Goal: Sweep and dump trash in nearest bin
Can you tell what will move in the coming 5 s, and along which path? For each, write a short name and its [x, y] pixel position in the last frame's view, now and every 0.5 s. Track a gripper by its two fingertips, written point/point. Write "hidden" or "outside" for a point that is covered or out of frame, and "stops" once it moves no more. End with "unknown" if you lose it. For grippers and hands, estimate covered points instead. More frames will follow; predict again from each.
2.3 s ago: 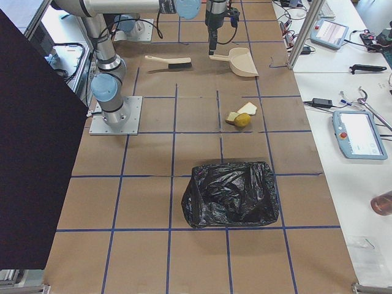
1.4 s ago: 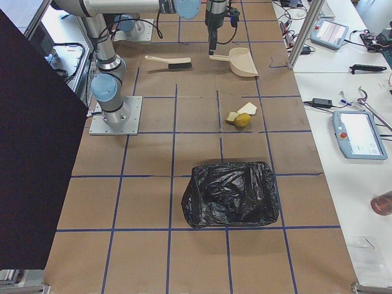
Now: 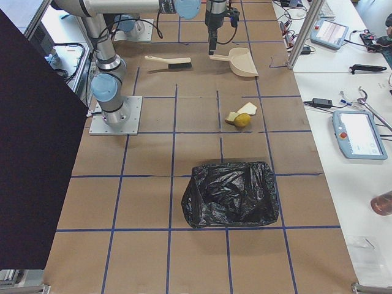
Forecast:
robot's left gripper: outside outside outside [189, 5]/[188, 12] [183, 25]/[181, 34] [177, 37]/[176, 46] [172, 46]/[171, 54] [168, 49]/[168, 58] [164, 53]/[164, 62] [162, 54]/[162, 63] [160, 55]/[160, 63]

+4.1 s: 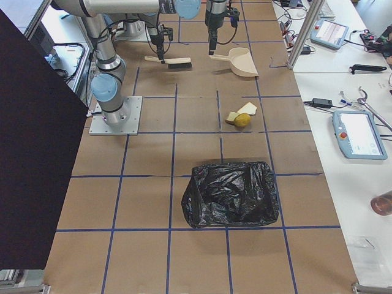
beige hand brush with black bristles: [170, 62] [170, 62] [170, 62] [170, 62] [170, 61] [171, 59] [180, 45] [189, 33] [191, 26] [194, 18] [196, 12]
robot's left gripper: [163, 53]/[163, 62] [161, 55]/[161, 63] [160, 55]/[160, 63] [159, 57]/[159, 63] [159, 60]/[159, 62] [159, 57]/[159, 59] [164, 45]/[164, 48] [178, 31]/[178, 34] [184, 21]/[185, 24] [185, 14]/[185, 17] [186, 9]/[186, 12]
robot's right gripper: [211, 42]/[211, 55] [211, 42]/[211, 55] [211, 42]/[211, 55] [211, 42]/[211, 55] [211, 42]/[211, 55] [211, 42]/[211, 55] [211, 42]/[211, 55] [211, 42]/[211, 54] [212, 41]/[212, 53] [217, 43]/[218, 55] [226, 40]/[228, 51]

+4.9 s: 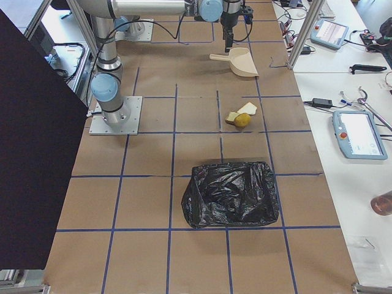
beige dustpan: [239, 62] [239, 62] [239, 62] [239, 62] [239, 62] [239, 62] [240, 61] [242, 59] [244, 56] [247, 54] [248, 55]
robot's left gripper: [187, 11]/[187, 13] [181, 6]/[181, 9] stops
robot's right gripper: [224, 41]/[226, 52] [233, 39]/[235, 50] [228, 41]/[231, 51] [226, 47]/[229, 56] [225, 53]/[227, 62] [221, 55]/[224, 64] [222, 55]/[224, 63] [223, 58]/[224, 62] [227, 54]/[228, 58] [229, 47]/[230, 51] [232, 50]/[232, 53]

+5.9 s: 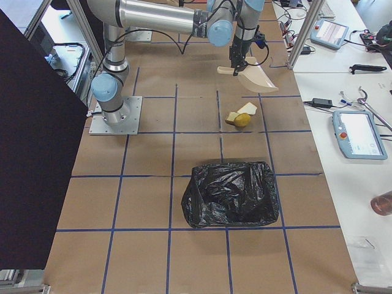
beige hand brush with black bristles: [192, 6] [193, 16] [198, 22] [211, 39] [223, 56] [233, 69] [236, 78] [239, 87] [238, 93] [234, 97] [232, 101]
beige dustpan: [252, 75] [250, 95] [248, 110] [242, 123] [236, 136] [233, 144] [235, 144] [236, 144] [238, 143] stops
robot's left gripper: [181, 10]/[181, 12] [185, 16]/[184, 18] [194, 26]/[193, 28] [202, 38]/[200, 40] [211, 52]/[210, 55] [222, 67]/[221, 70] [229, 76]/[228, 80] [231, 81]/[230, 85] [227, 87]/[226, 91] [224, 90]/[223, 94] [221, 94]/[220, 98]
robot's right gripper: [232, 74]/[234, 79] [227, 100]/[232, 105] [228, 125]/[235, 128] [235, 146]/[242, 148] [231, 157]/[238, 159] [230, 156]/[237, 157] [234, 157]/[241, 158] [235, 155]/[242, 156] [237, 155]/[243, 156] [240, 153]/[246, 153] [241, 154]/[248, 154]

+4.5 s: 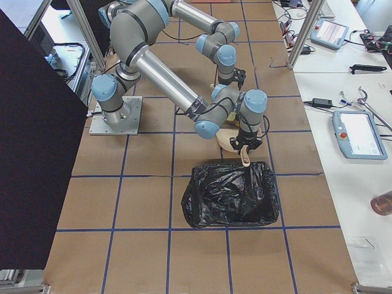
beige hand brush with black bristles: [234, 97] [232, 101] [230, 105] [228, 110] [226, 114] [223, 115] [218, 111] [214, 107] [212, 107] [210, 110] [212, 116]
yellow-brown potato: [242, 120] [240, 123] [239, 125] [237, 128] [234, 132] [233, 134] [233, 131] [233, 128] stops
robot's left gripper: [224, 90]/[223, 94] [221, 94]/[220, 98] [218, 101]/[218, 104] [214, 109]/[214, 112] [207, 116]/[207, 119] [207, 116]/[208, 118] [211, 107]/[212, 110] [202, 105]/[203, 109] [198, 107]/[200, 110] [196, 112]/[198, 116] [200, 119]/[202, 122]

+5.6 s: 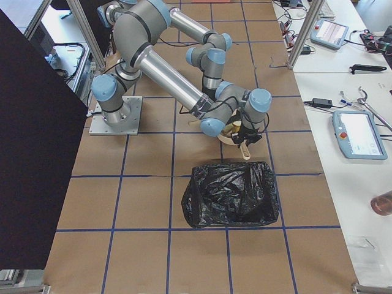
beige hand brush with black bristles: [216, 124] [224, 101] [233, 77] [242, 53] [243, 30] [218, 32] [197, 40] [184, 48] [175, 55] [170, 59] [170, 61]
beige dustpan: [239, 136] [240, 134] [241, 133] [241, 131] [244, 125] [246, 116] [245, 111] [241, 118] [235, 136] [229, 157] [223, 180]
yellow-brown potato: [239, 129] [240, 128] [242, 126] [243, 124] [246, 118] [248, 110] hidden hidden hidden hidden hidden
pale bread wedge: [239, 124] [241, 122] [242, 120] [243, 119] [245, 112] [247, 103] hidden hidden hidden hidden hidden
small yellowish bread chunk: [227, 128] [229, 126] [231, 124] [232, 121] [236, 115] [237, 106] [236, 102] [230, 110] [223, 127] hidden hidden
robot's left gripper: [202, 126]/[204, 128] [206, 119]/[208, 121] [212, 93]/[213, 96] [226, 55]/[227, 58] [225, 28]/[226, 31] [202, 29]/[202, 32] [181, 37]/[182, 40] [167, 49]/[167, 51] [158, 52]/[158, 55] [158, 55]/[158, 58] [158, 57]/[158, 59]
robot's right gripper: [239, 146]/[245, 146] [239, 146]/[245, 146] [240, 144]/[246, 144] [242, 142]/[248, 142] [245, 136]/[252, 136] [247, 128]/[253, 128] [245, 125]/[252, 125] [239, 133]/[246, 134] [230, 153]/[238, 153] [228, 177]/[237, 178] [221, 200]/[230, 201]

